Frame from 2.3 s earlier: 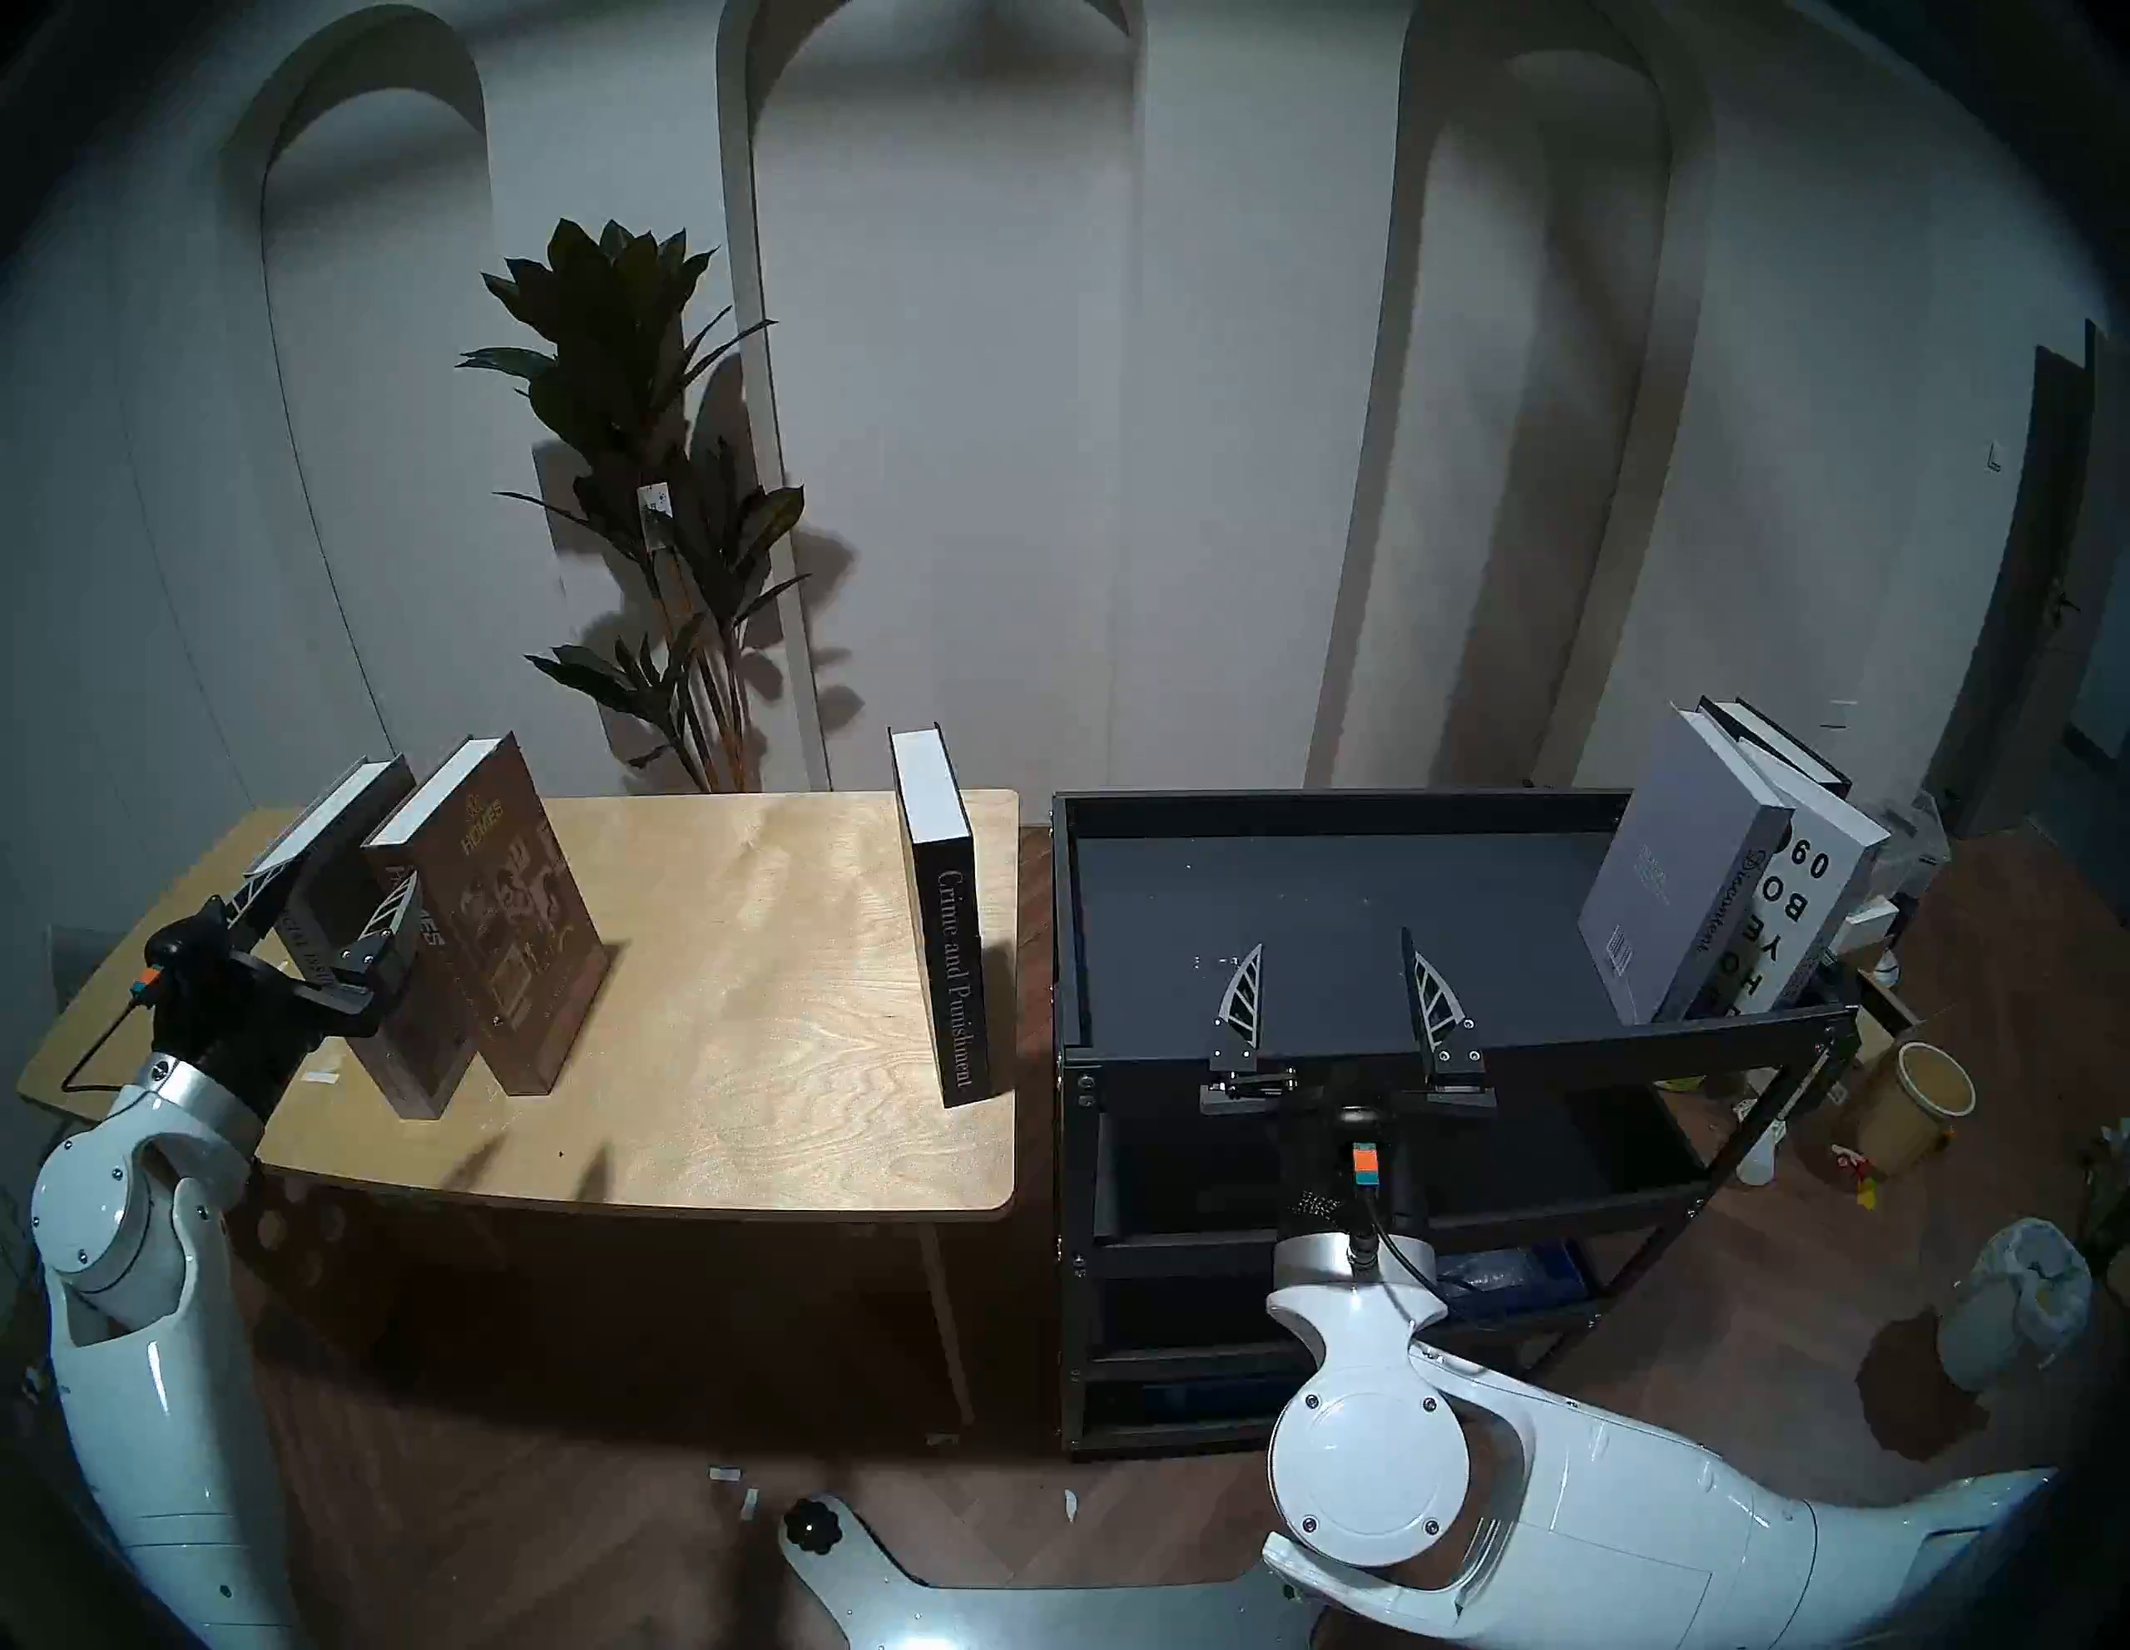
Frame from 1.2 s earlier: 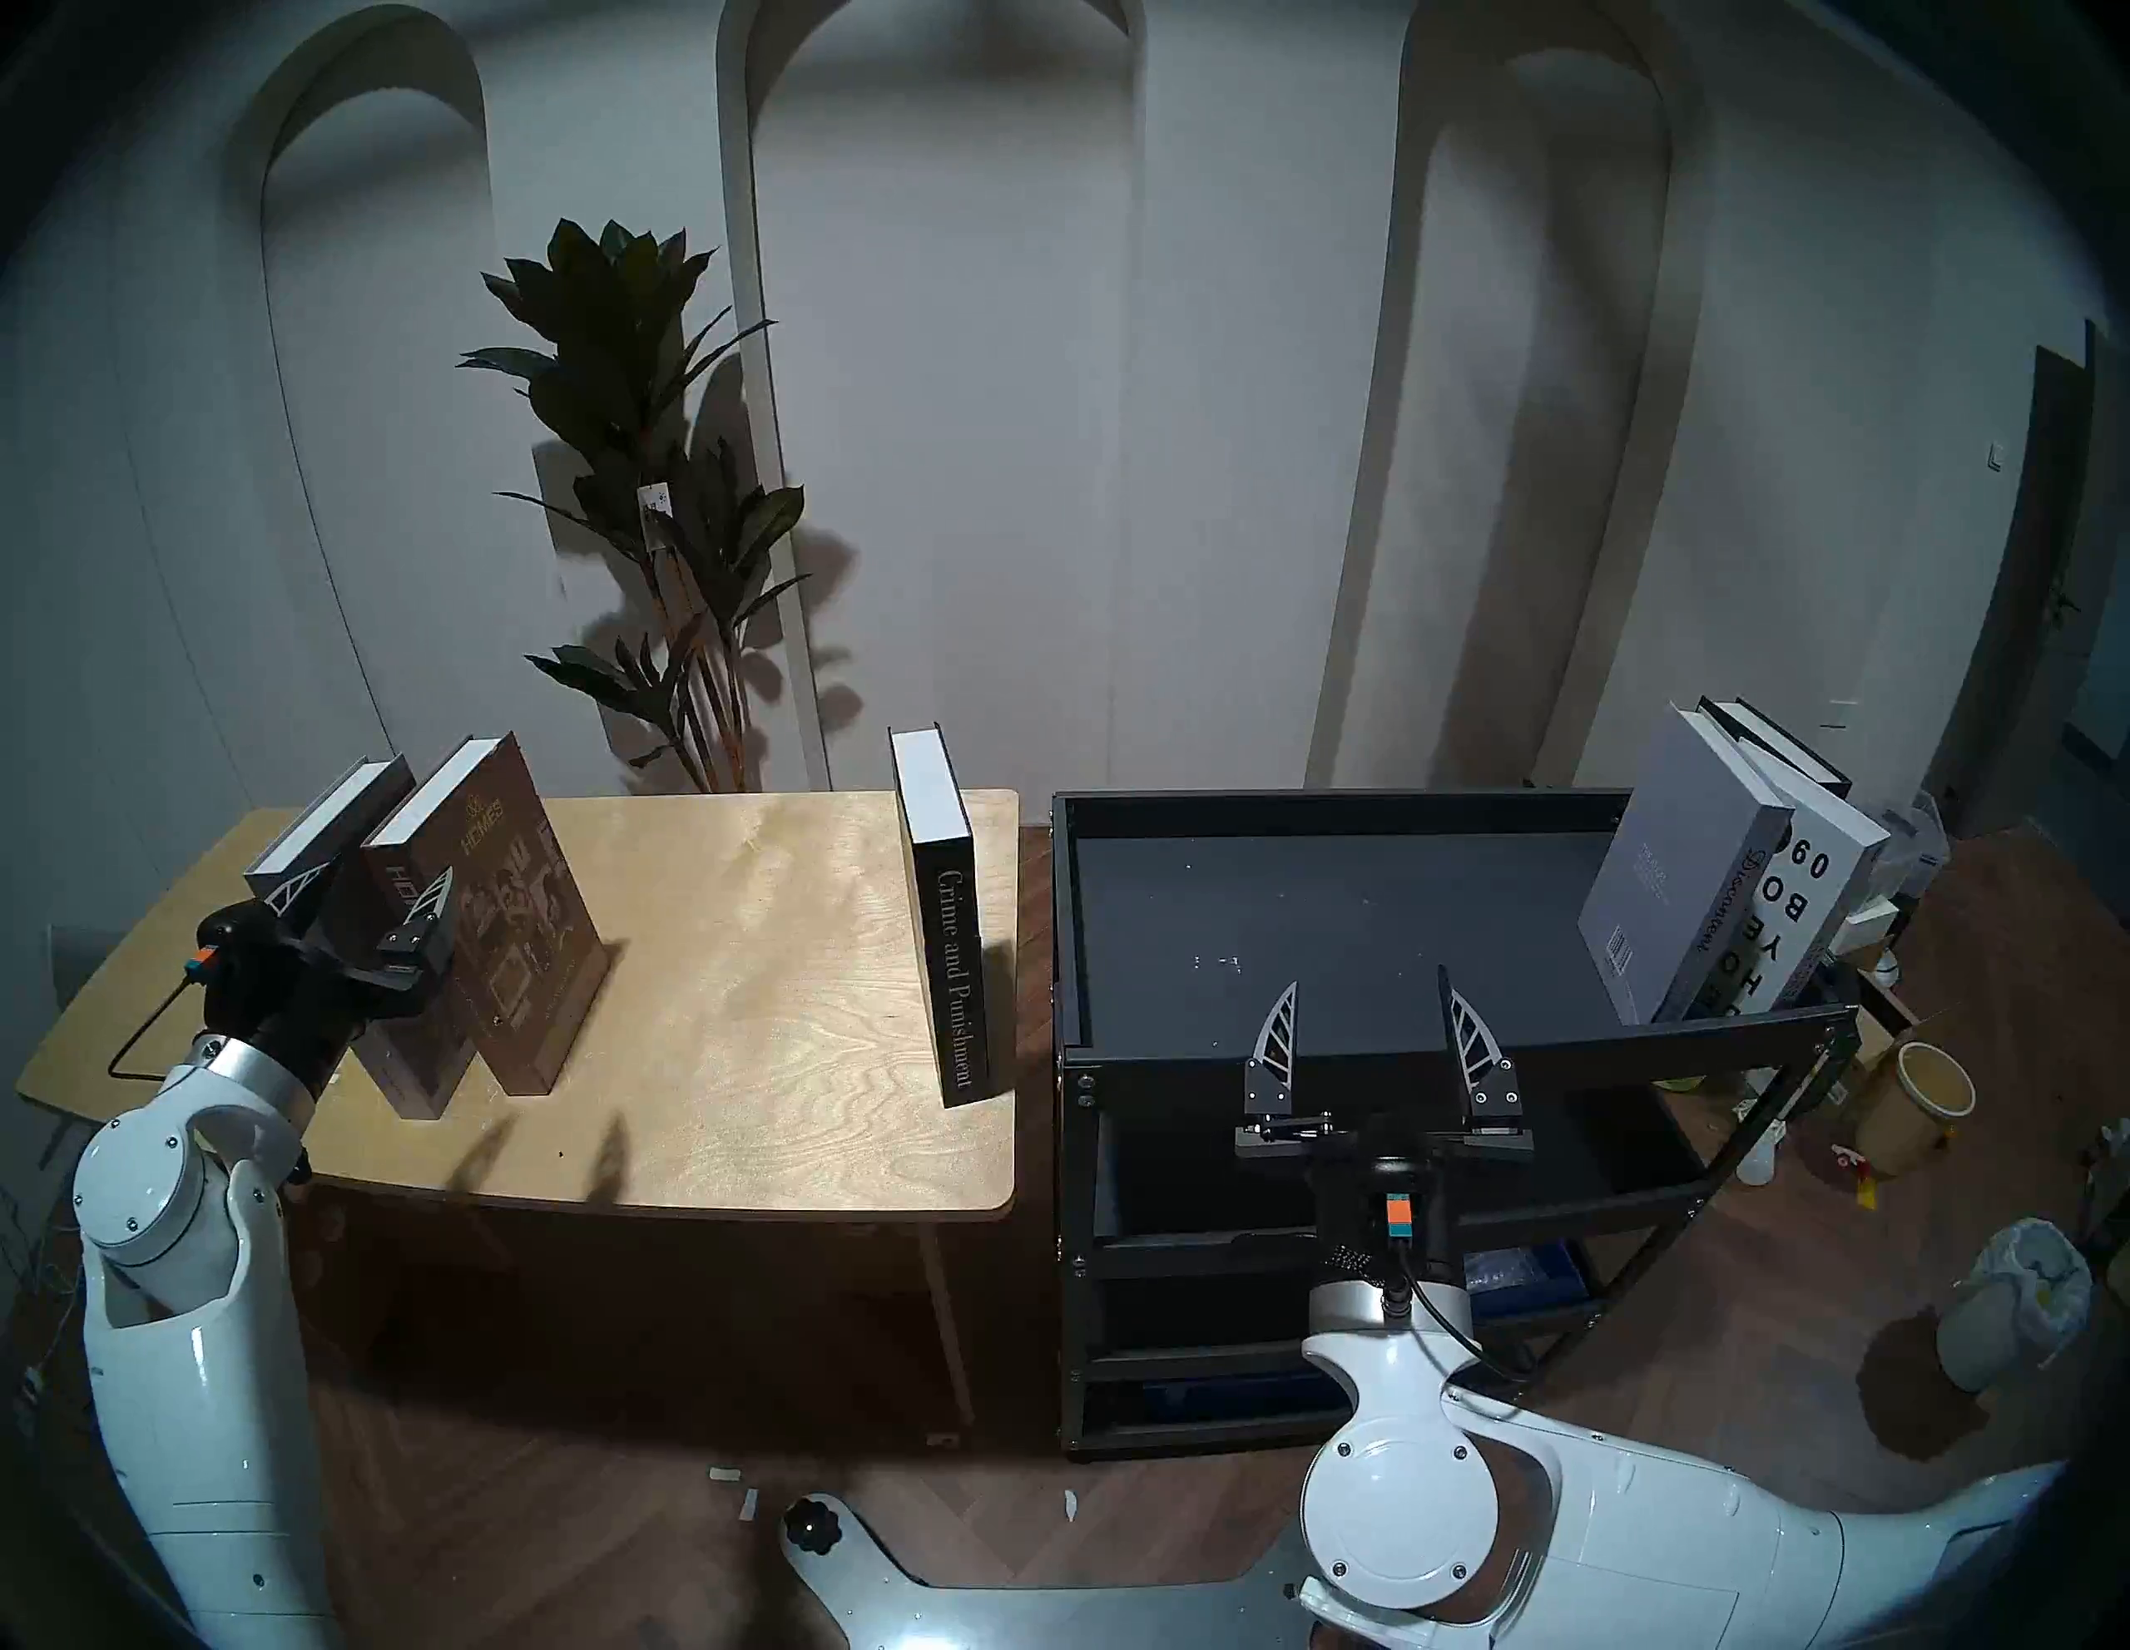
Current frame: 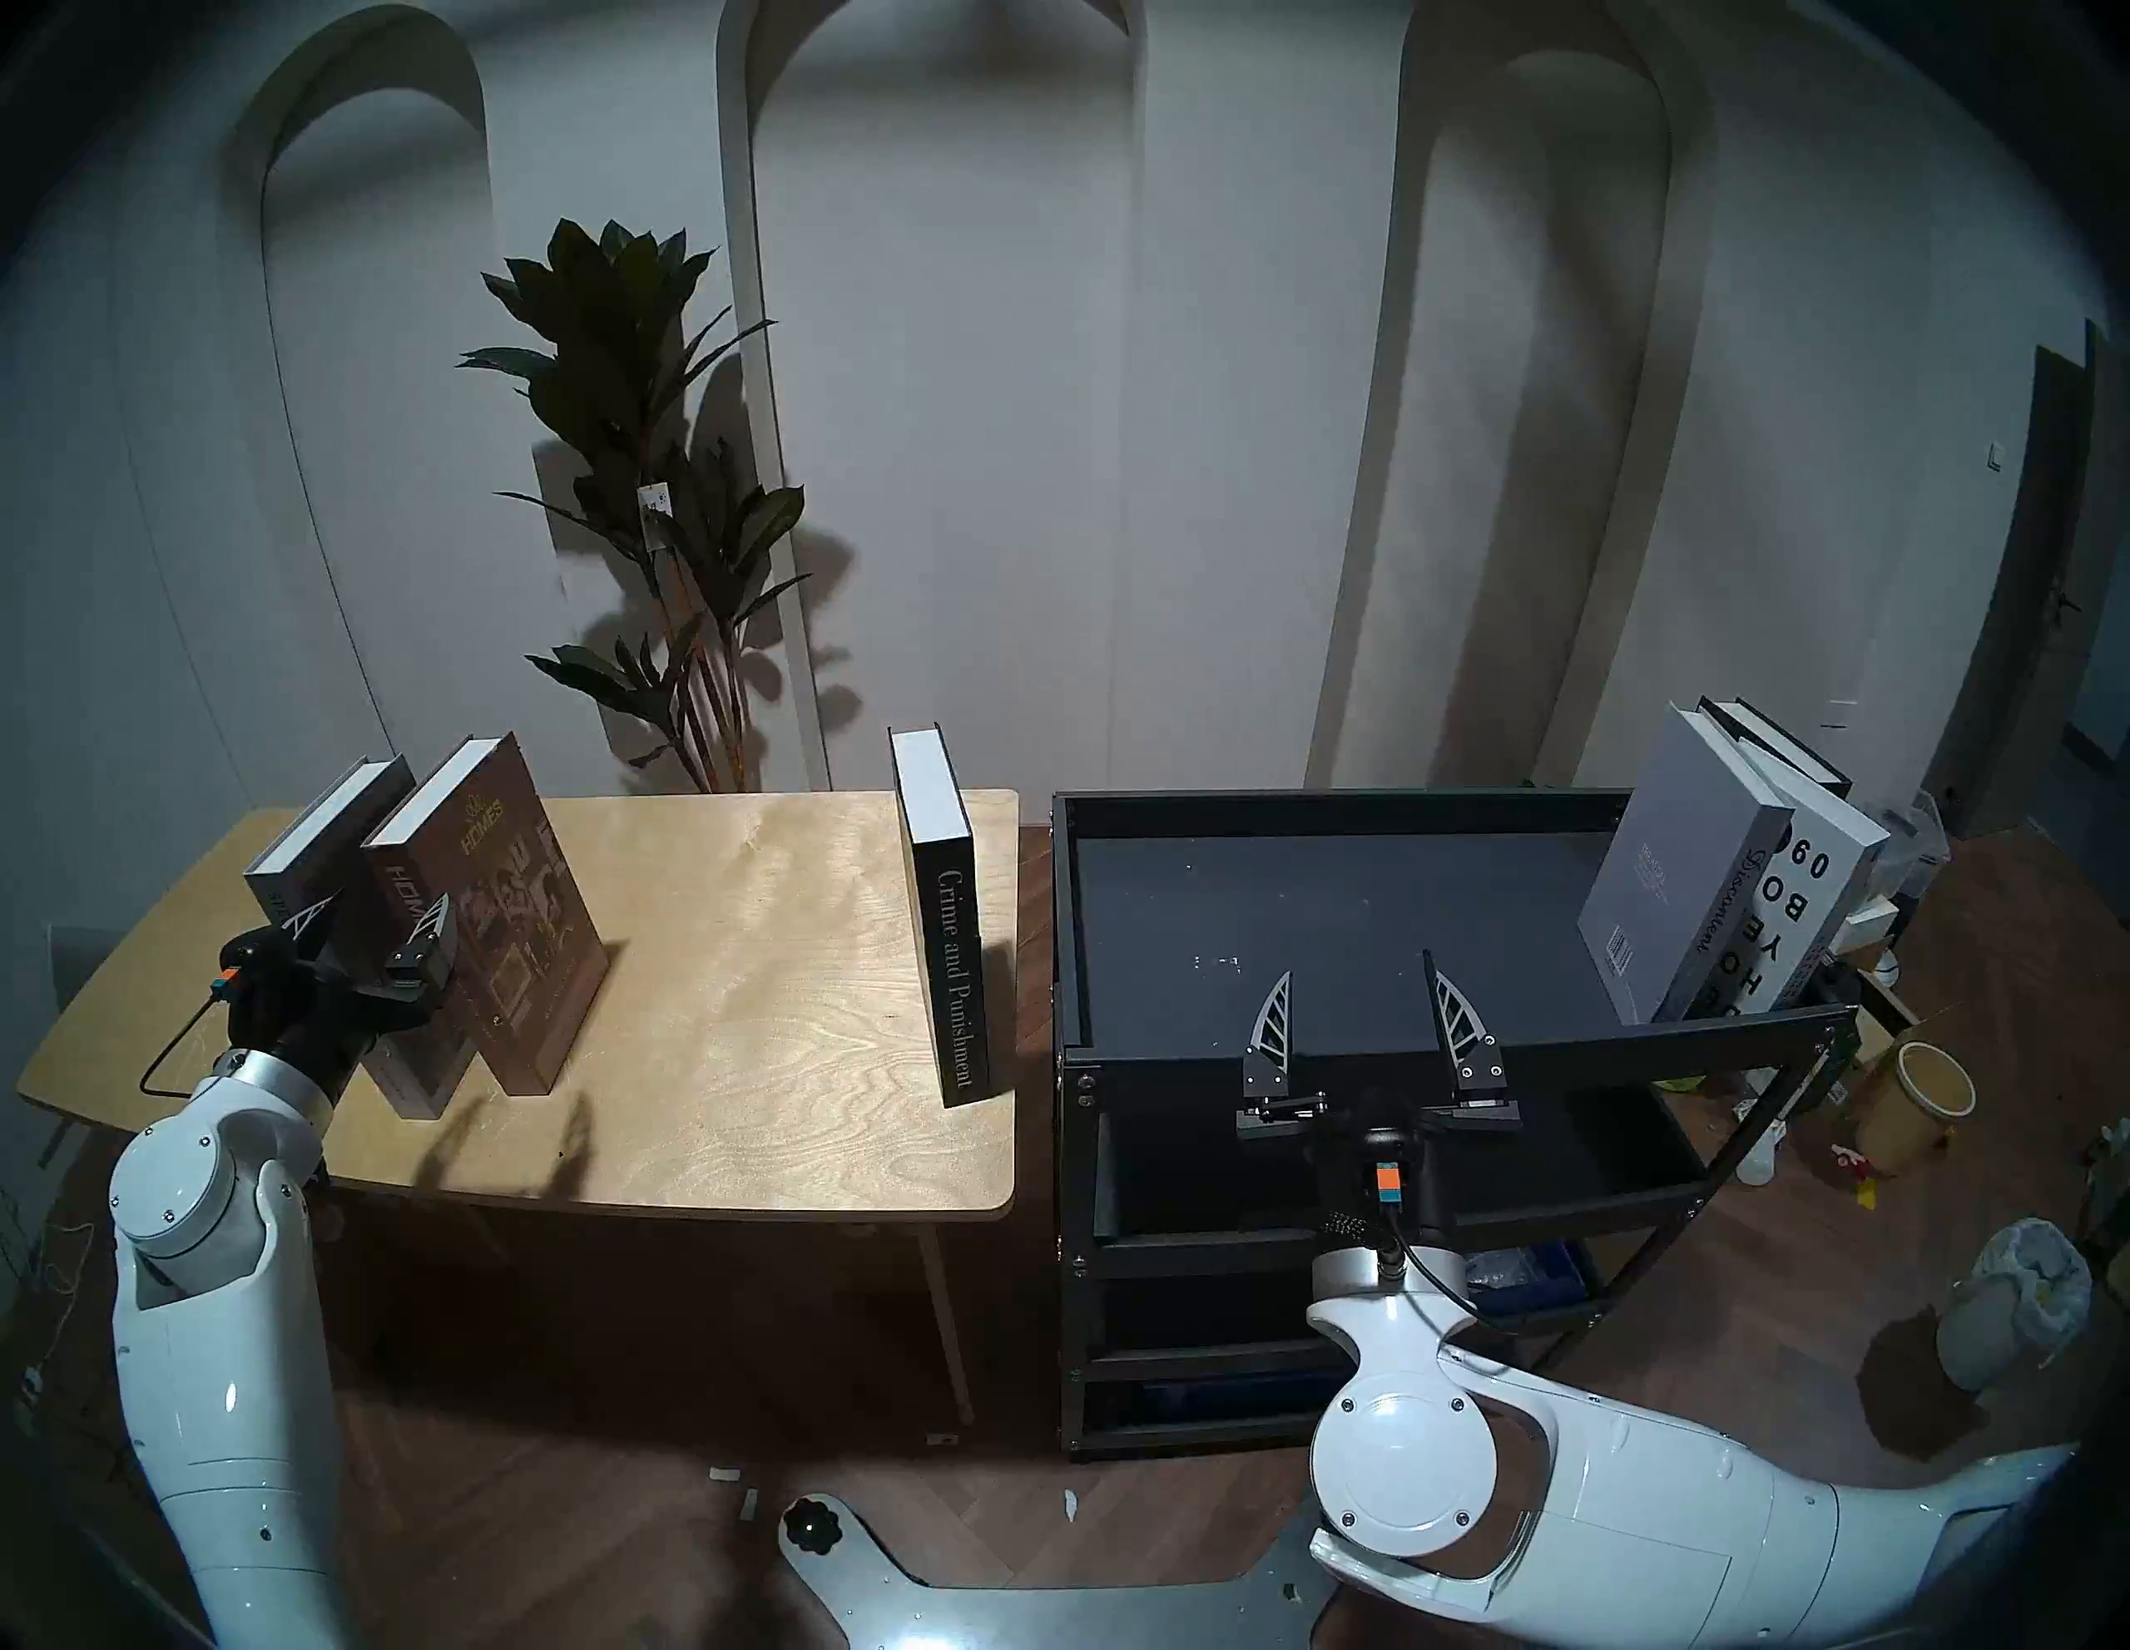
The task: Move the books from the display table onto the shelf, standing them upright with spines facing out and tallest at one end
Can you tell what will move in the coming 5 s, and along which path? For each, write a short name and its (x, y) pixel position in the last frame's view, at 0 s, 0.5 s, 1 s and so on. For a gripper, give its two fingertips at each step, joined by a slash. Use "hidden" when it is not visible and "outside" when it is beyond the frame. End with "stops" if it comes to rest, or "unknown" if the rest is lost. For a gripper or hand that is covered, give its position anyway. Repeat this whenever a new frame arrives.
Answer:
brown HOMES book: (489, 911) (489, 911) (489, 911) (485, 911) (494, 916) (531, 889) (543, 808) (549, 672) (526, 526) (566, 541) (624, 589)
robot's left gripper: (328, 903)/(427, 903) (359, 882)/(456, 884) (376, 881)/(471, 884) (376, 847)/(469, 851) (392, 837)/(429, 838) (439, 823)/(475, 825) (430, 724)/(469, 730) (423, 575)/(466, 583) (377, 397)/(424, 400) (447, 408)/(495, 408) (504, 434)/(551, 432)
robot's right gripper: (1409, 967)/(1280, 977) (1401, 963)/(1275, 972) (1393, 962)/(1271, 972) (1382, 961)/(1263, 970) (1385, 958)/(1263, 965) (1423, 986)/(1295, 990) (1392, 1043)/(1261, 1051) (1399, 1038)/(1262, 1049) (1360, 925)/(1207, 940) (1211, 793)/(1037, 827) (1022, 729)/(835, 794)

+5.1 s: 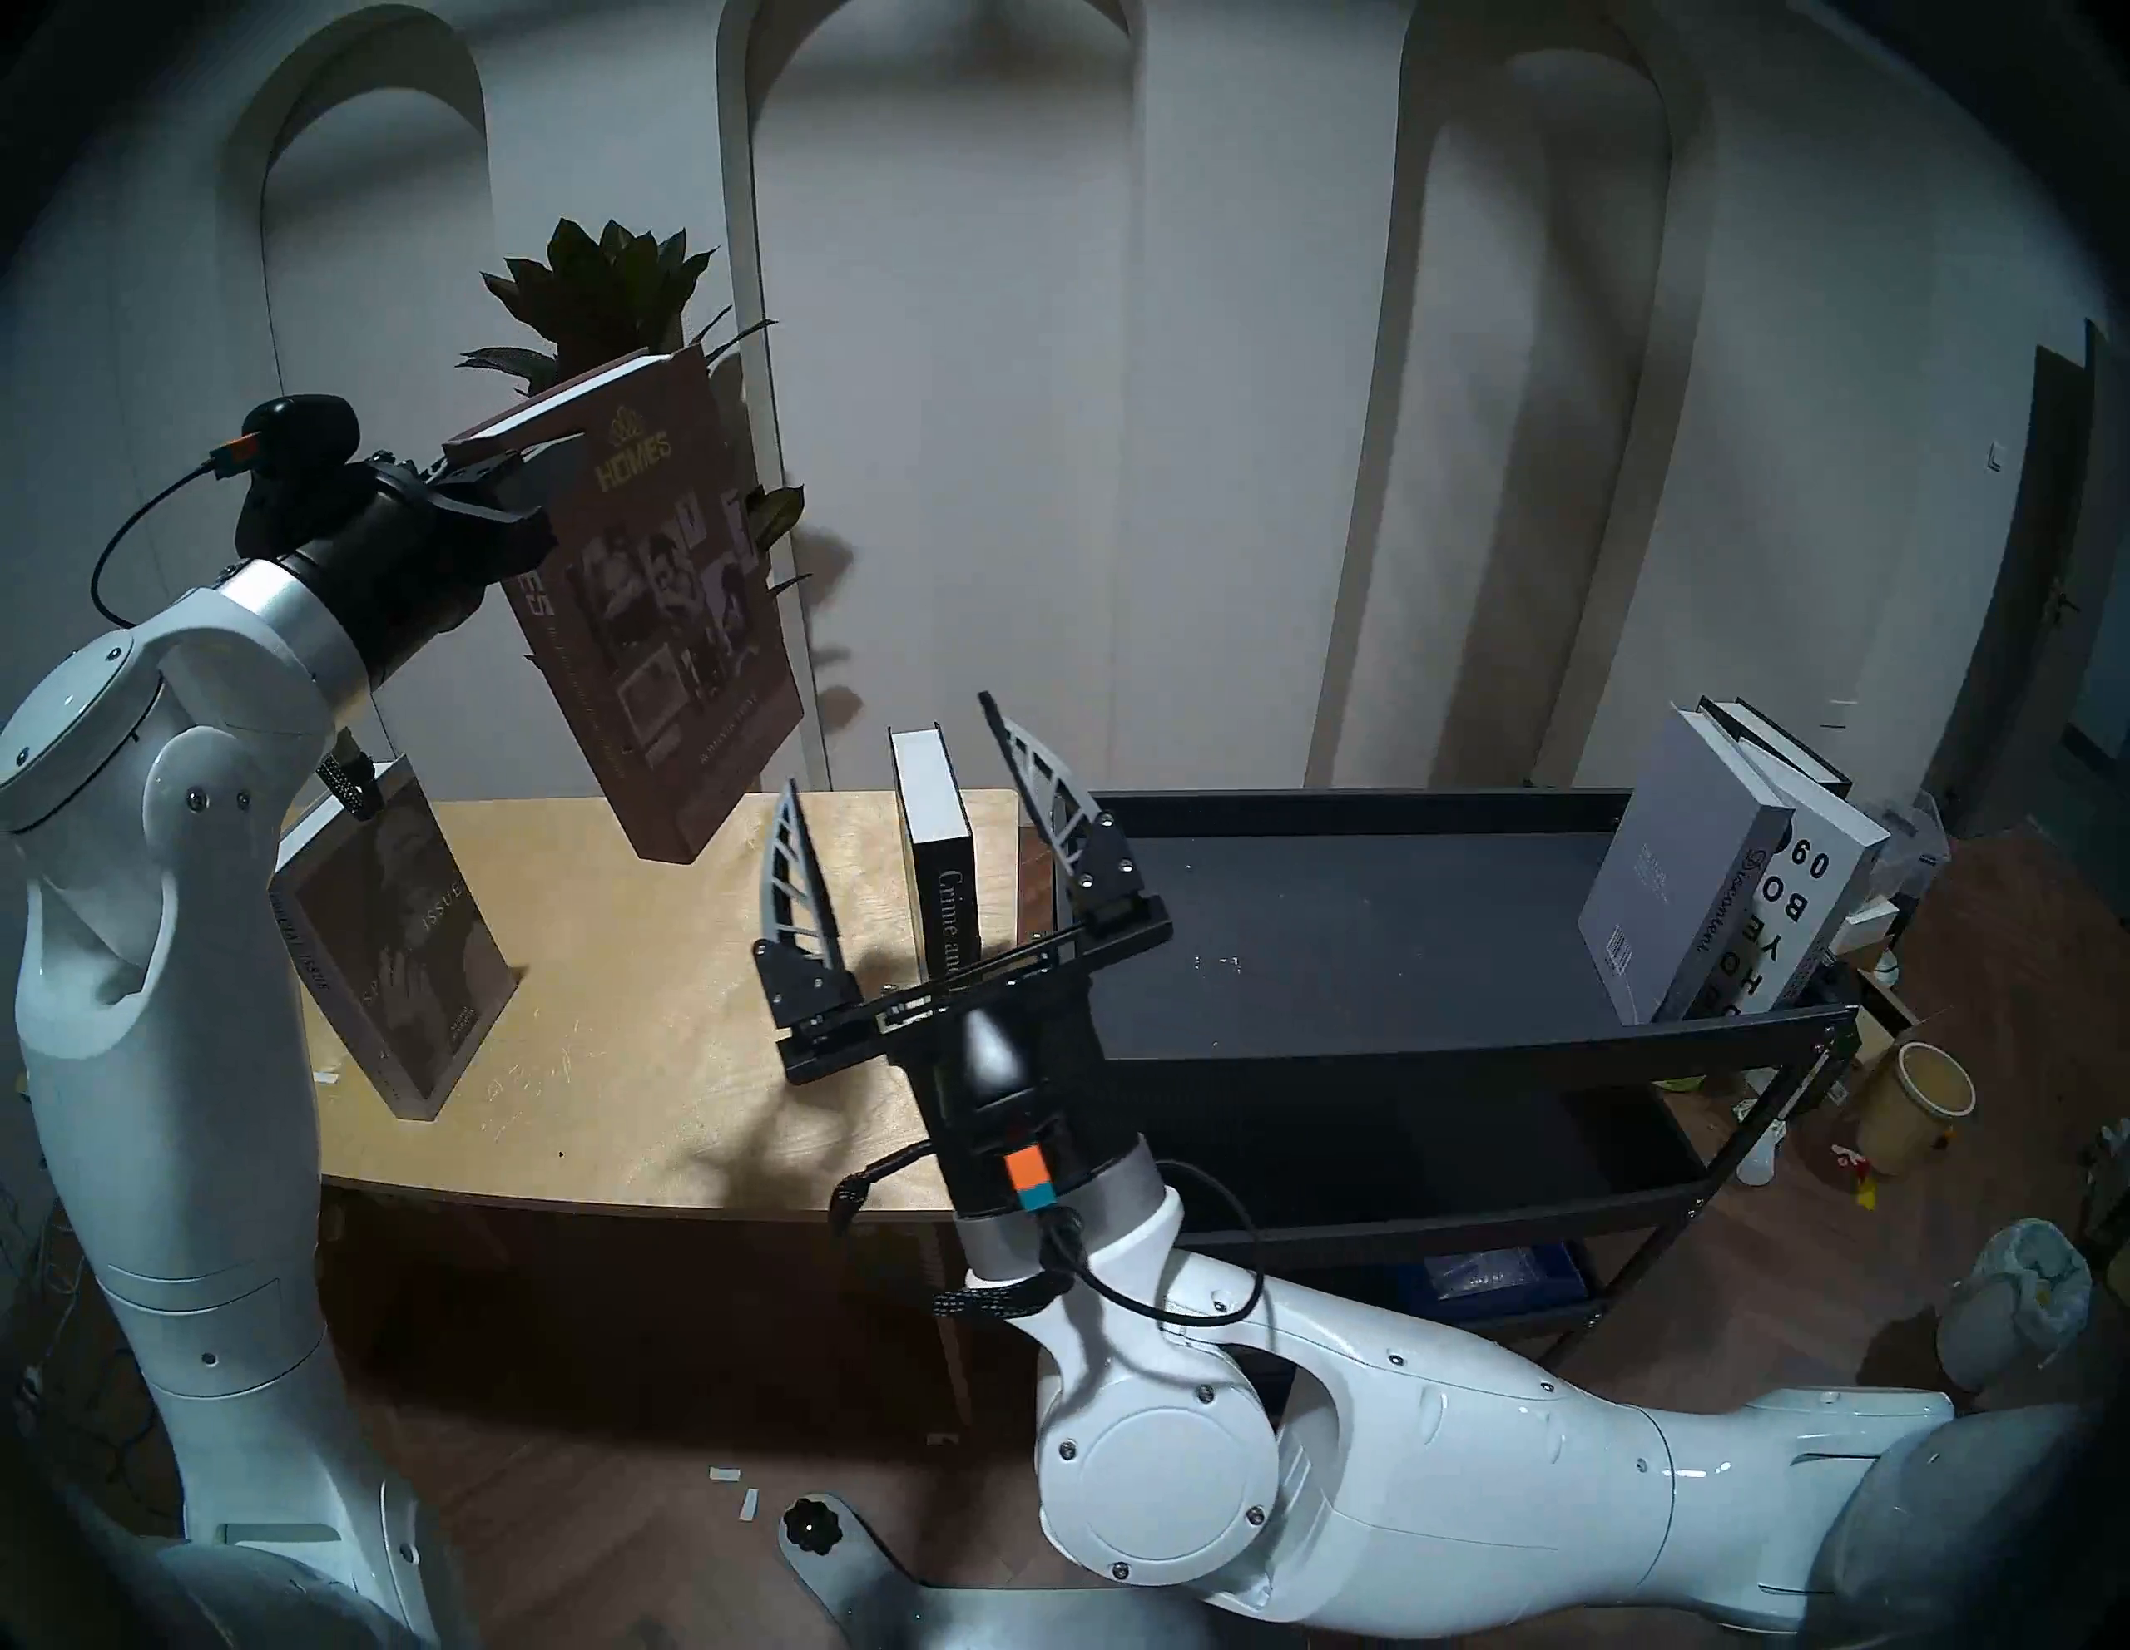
brown HOMES book: (636, 599) (639, 632) (609, 589) (609, 559) (609, 529) (618, 497) (628, 471) (662, 492) (697, 503) (710, 494) (770, 452)
robot's left gripper: (510, 441)/(556, 438) (516, 473)/(562, 469) (497, 428)/(545, 423) (470, 271)/(523, 262) (454, 291)/(505, 276) (461, 355)/(508, 335) (479, 351)/(527, 326) (499, 359)/(548, 333) (533, 402)/(579, 374) (506, 335)/(595, 245) outside
robot's right gripper: (983, 726)/(795, 797) (771, 736)/(597, 838) (595, 783)/(451, 903) (568, 788)/(449, 895) (601, 657)/(476, 745) (702, 561)/(572, 625) (725, 566)/(600, 621) (704, 586)/(584, 639) (687, 558)/(640, 575) (711, 526)/(662, 540) (751, 498)/(699, 508)

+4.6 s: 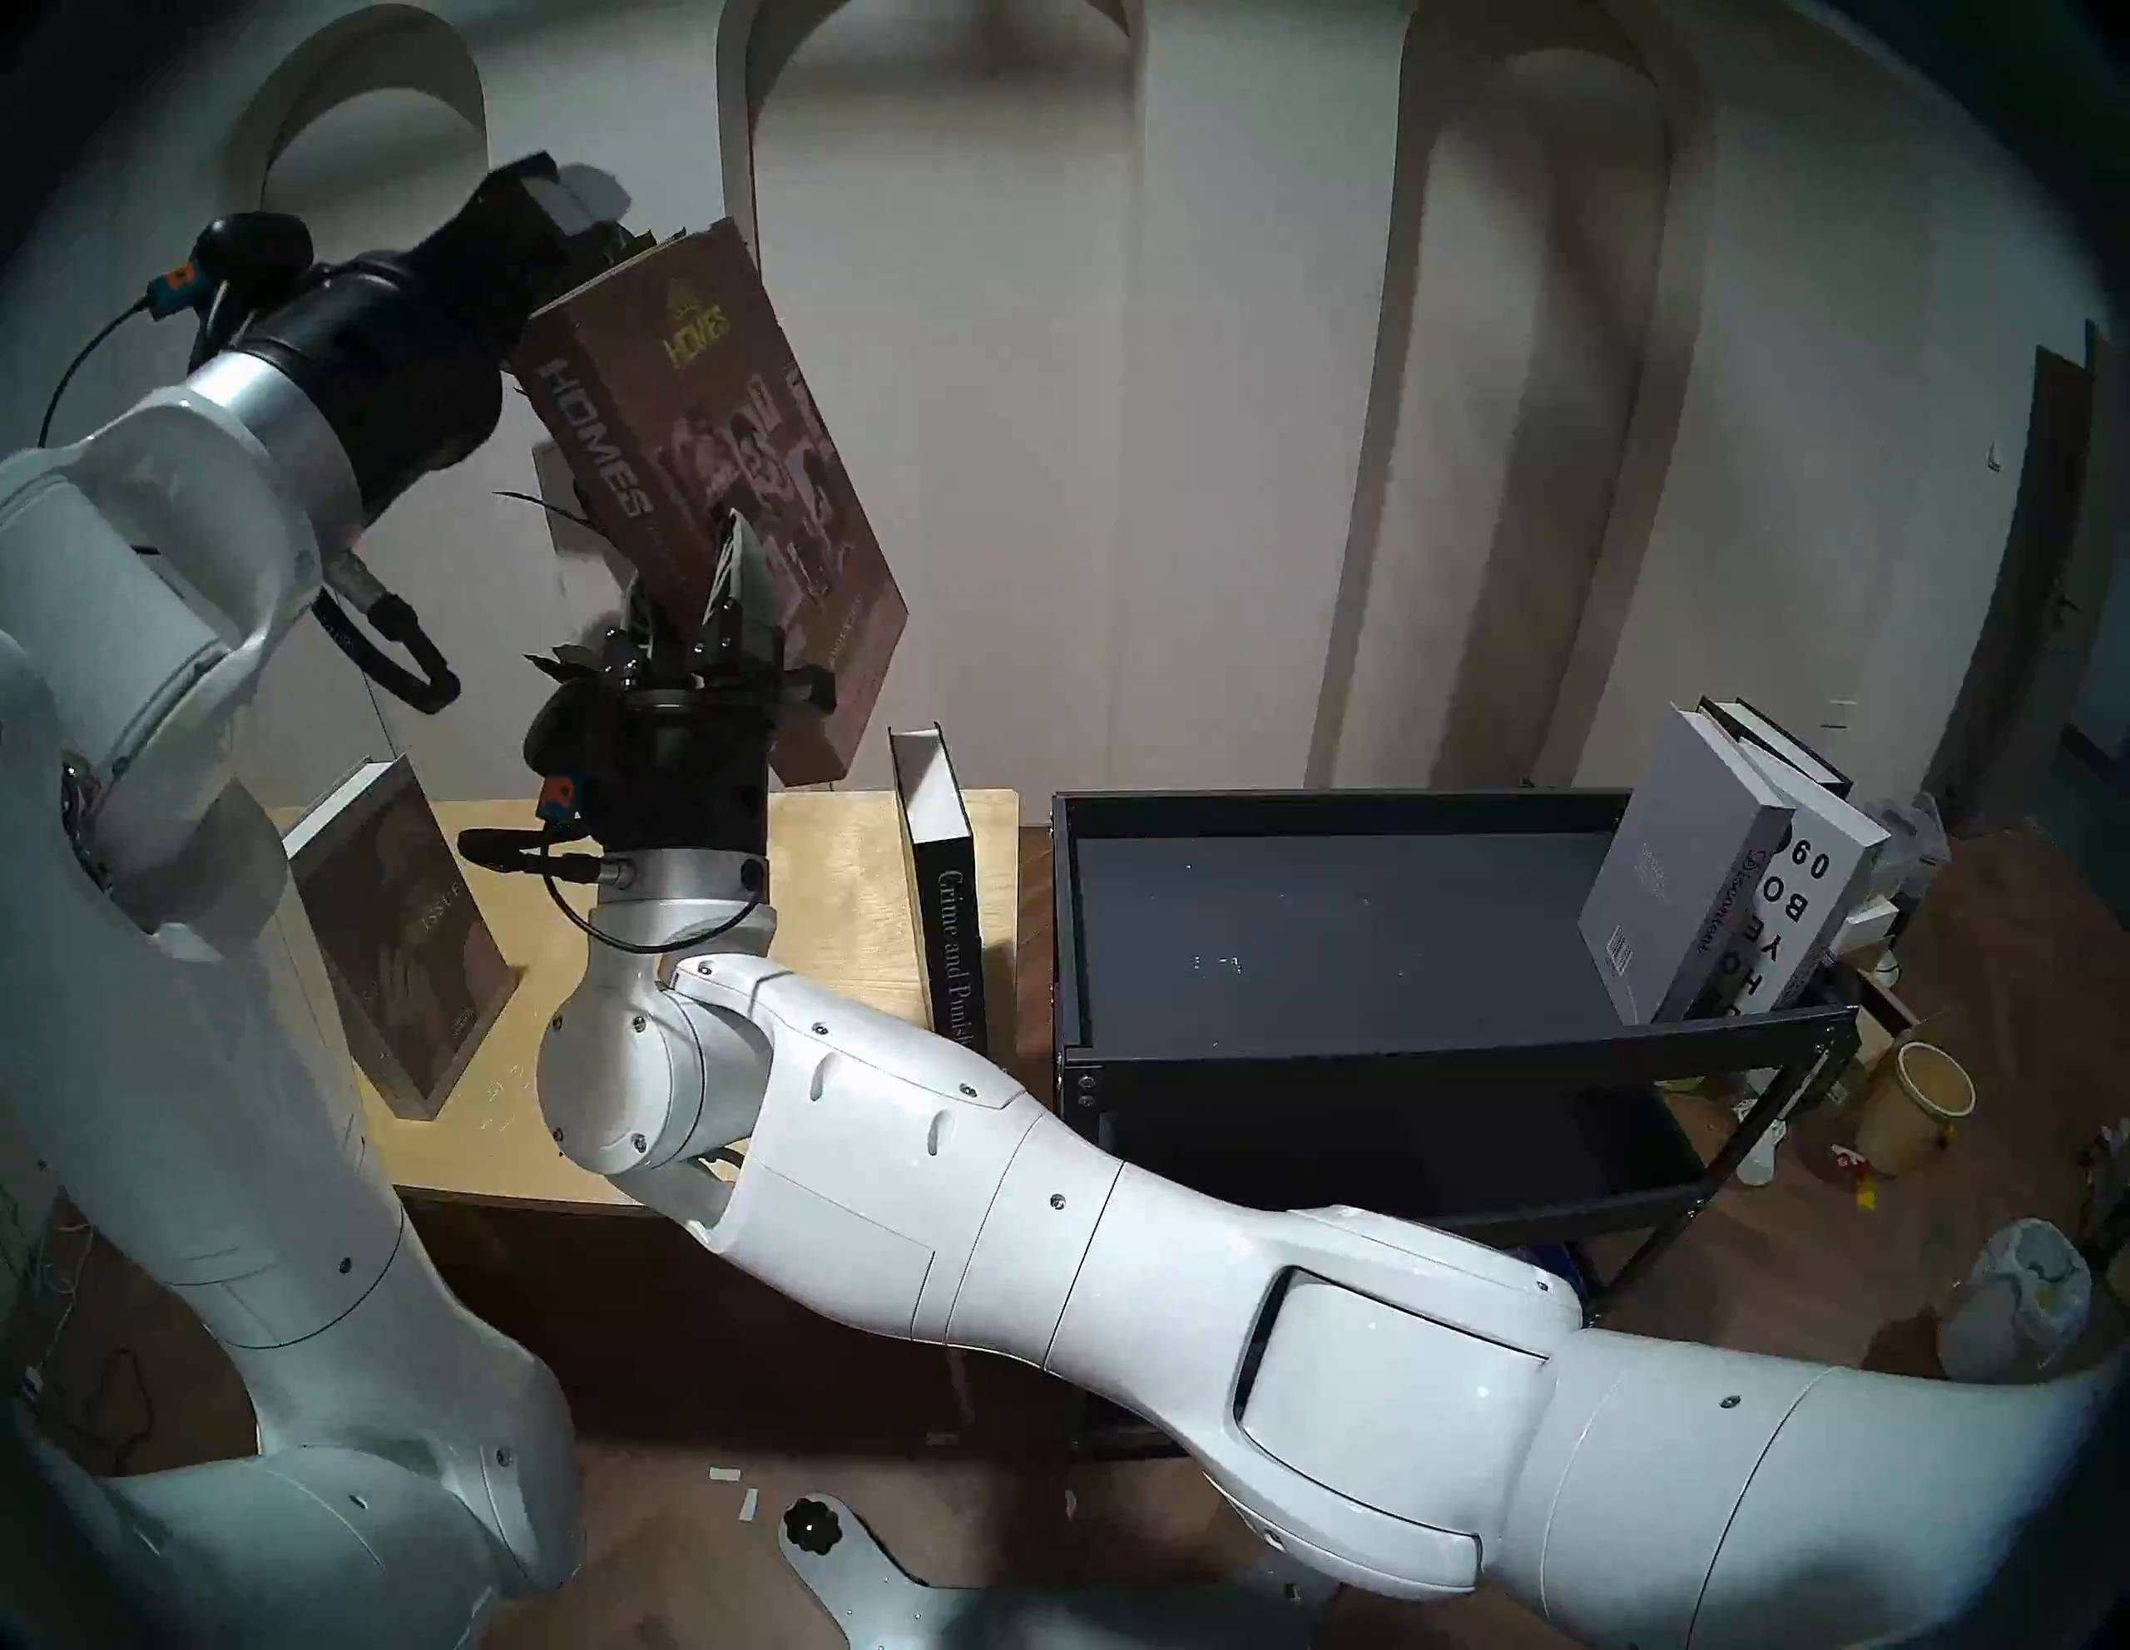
brown HOMES book: (712, 492) (784, 442) (964, 339) (1184, 311) (1372, 376) (1456, 448) (1484, 516) (1485, 564) (1492, 567) (1521, 539) (1510, 577)
robot's left gripper: (497, 293)/(595, 181) outside outside outside outside outside outside outside outside/(235, 373) (173, 521)/(228, 431) (181, 585)/(244, 504)
robot's right gripper: (715, 522)/(666, 536) (772, 484)/(720, 493) (961, 363)/(902, 357) (1193, 312)/(1133, 288) (1390, 403)/(1338, 374) (1458, 478)/(1409, 450) (1480, 541)/(1432, 517) (1478, 596)/(1429, 578) (1483, 594)/(1433, 579) (1520, 548)/(1468, 534) (1527, 565)/(1477, 555)

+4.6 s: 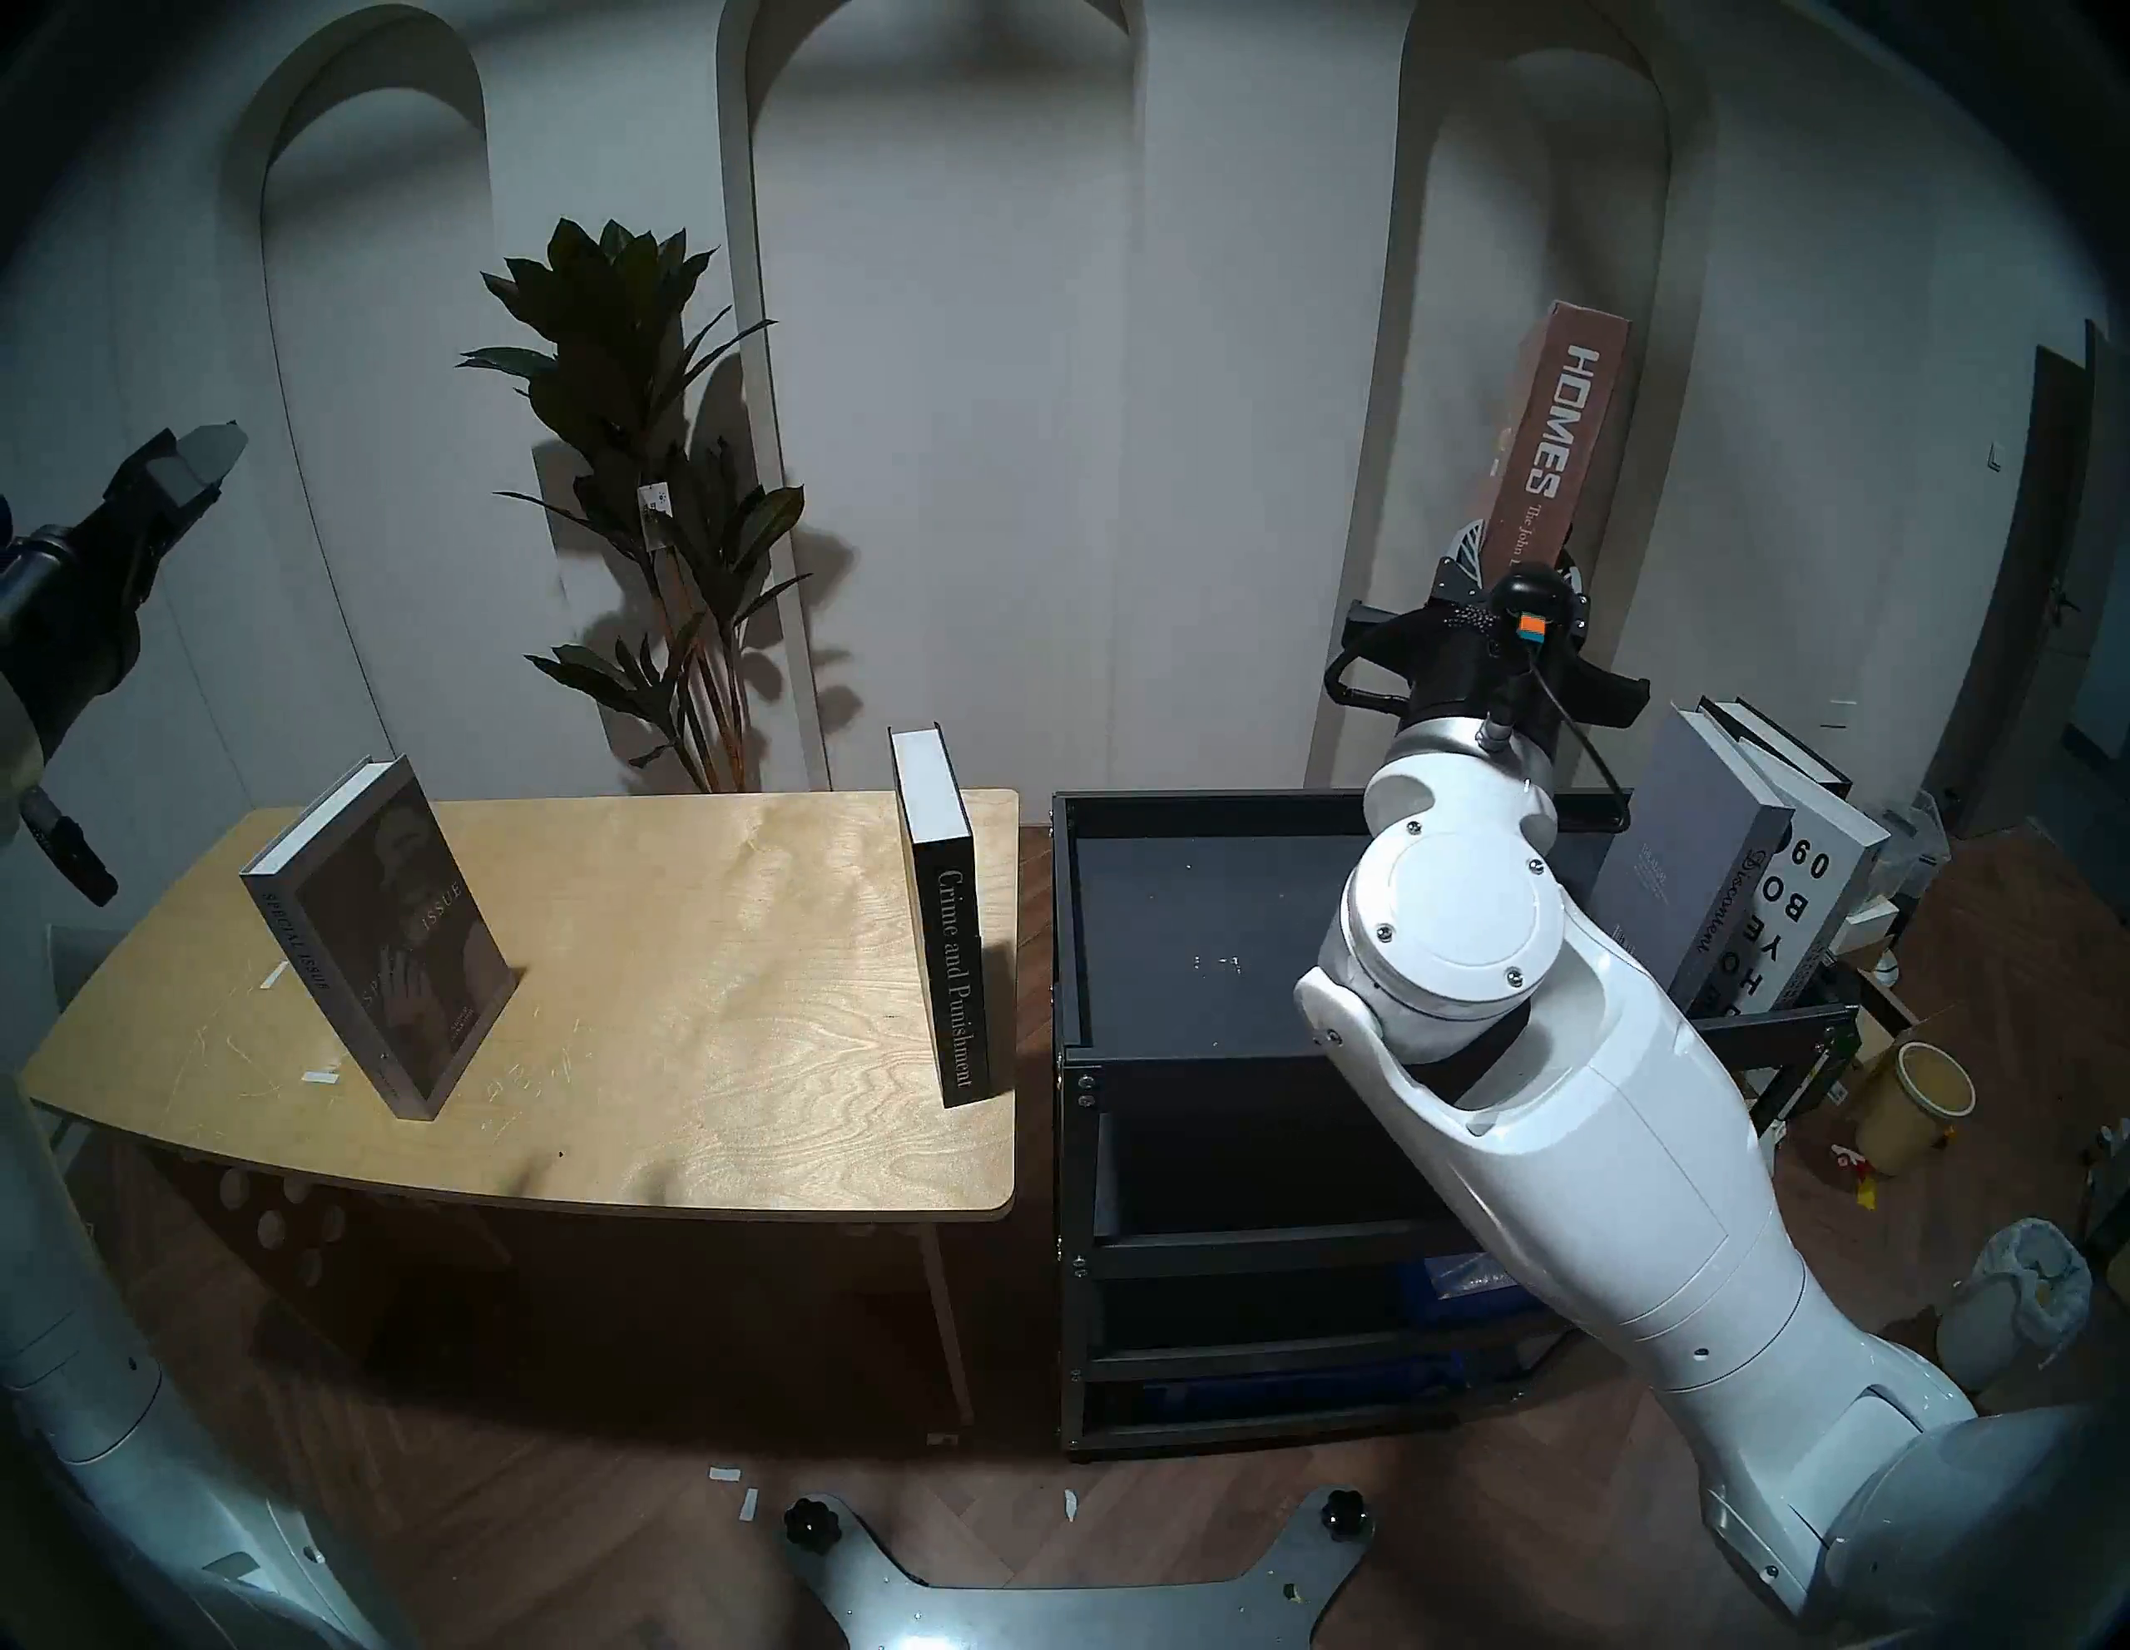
brown HOMES book: (1528, 532) (1505, 588) (1481, 634) (1454, 635) (1478, 622) (1500, 624) (1514, 645) (1527, 678) (1526, 706) stops
robot's left gripper: (173, 533)/(229, 446) (184, 599)/(248, 519) (205, 662)/(277, 589) (226, 720)/(306, 655) (231, 772)/(317, 717) (227, 819)/(318, 772) (208, 865)/(297, 824) (191, 904)/(276, 869) (207, 902)/(300, 883) (238, 933)/(339, 931) (259, 926)/(366, 948)
robot's right gripper: (1526, 542)/(1474, 528) (1522, 578)/(1472, 569) (1489, 633)/(1442, 630) (1476, 625)/(1429, 623) (1518, 587)/(1473, 581) (1532, 616)/(1493, 601) (1550, 628)/(1510, 615) (1570, 659)/(1525, 658) (1591, 702)/(1548, 701) (1564, 707)/(1522, 704) (1602, 650)/(1560, 649)

